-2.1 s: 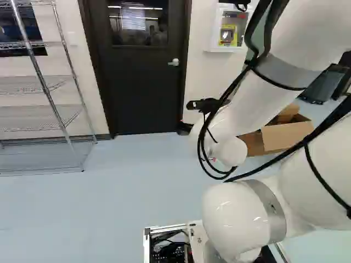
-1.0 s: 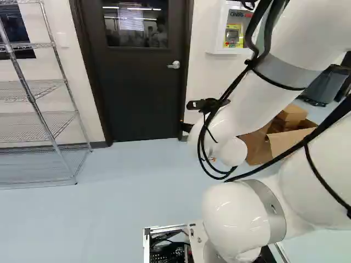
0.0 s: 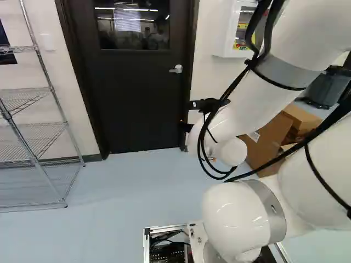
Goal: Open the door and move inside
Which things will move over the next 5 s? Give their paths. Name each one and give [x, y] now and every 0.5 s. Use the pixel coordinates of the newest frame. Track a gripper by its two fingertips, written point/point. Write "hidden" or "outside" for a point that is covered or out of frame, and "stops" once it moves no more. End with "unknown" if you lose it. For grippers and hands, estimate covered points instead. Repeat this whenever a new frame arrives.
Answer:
dark door with window: [136, 70] [136, 72] [138, 75] [141, 78] [142, 80] [144, 81] stops
robot's right gripper: [181, 120]/[205, 119] [181, 120]/[205, 119] [181, 120]/[205, 119] [181, 120]/[205, 119] [181, 120]/[205, 119] [181, 120]/[205, 118] [181, 112]/[204, 111] [180, 103]/[203, 102] [180, 95]/[203, 95] [180, 89]/[204, 88] [180, 81]/[204, 81]

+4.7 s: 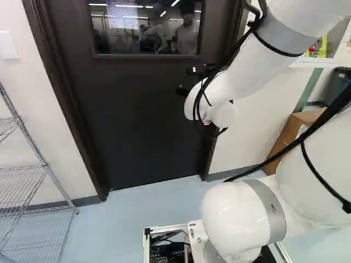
robot's right gripper: [180, 86]/[204, 85] [180, 78]/[204, 78] [181, 76]/[204, 76] [179, 78]/[201, 78] [179, 82]/[200, 82] [179, 88]/[199, 88] [178, 94]/[199, 94] [178, 97]/[198, 97] [180, 95]/[201, 95] [180, 89]/[202, 89] [181, 83]/[203, 83]

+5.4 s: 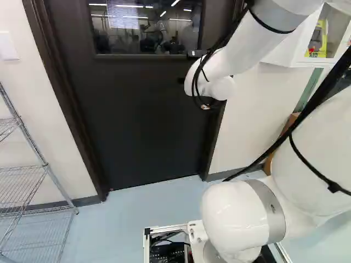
robot's right gripper: [181, 78]/[204, 78] [185, 71]/[208, 71] [185, 72]/[207, 72] [185, 78]/[206, 79] [184, 84]/[206, 85] [184, 90]/[205, 90] [185, 96]/[205, 96] [186, 98]/[206, 99] [191, 95]/[210, 99] [189, 92]/[207, 96] [187, 90]/[205, 94]

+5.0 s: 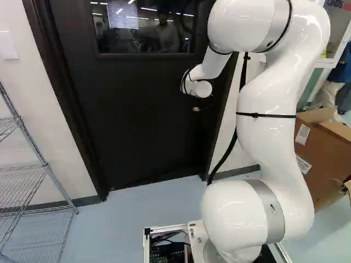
dark door with window: [143, 81] [142, 79] [140, 78] [137, 77] [135, 77] [133, 76] stops
robot's right gripper: [187, 90]/[205, 94] [185, 88]/[202, 92] [182, 86]/[198, 89] [173, 85]/[189, 87] [164, 85]/[180, 85] [158, 86]/[174, 85] [154, 85]/[170, 84] [154, 86]/[170, 85] [155, 88]/[171, 87] [156, 90]/[173, 89] [158, 92]/[176, 91]

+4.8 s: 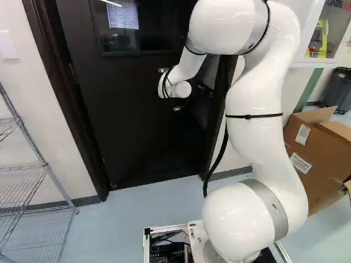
robot's right gripper: [157, 91]/[175, 90] [159, 94]/[178, 92] [161, 95]/[181, 94] [163, 94]/[183, 93] [167, 97]/[188, 96] [171, 98]/[193, 97] stops

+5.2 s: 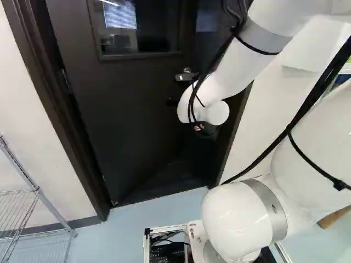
dark door with window: [131, 81] [133, 87] [136, 92] [137, 93] [137, 93] [134, 92] [128, 92] [123, 91] [117, 91] [113, 90] [109, 90]
robot's right gripper: [169, 98]/[191, 96] [169, 98]/[191, 96] [169, 98]/[191, 96] [170, 98]/[192, 96] [169, 96]/[191, 96] [162, 94]/[183, 94] [153, 93]/[175, 93] [145, 92]/[166, 91] [137, 91]/[158, 90] [130, 90]/[151, 89] [124, 89]/[144, 87]

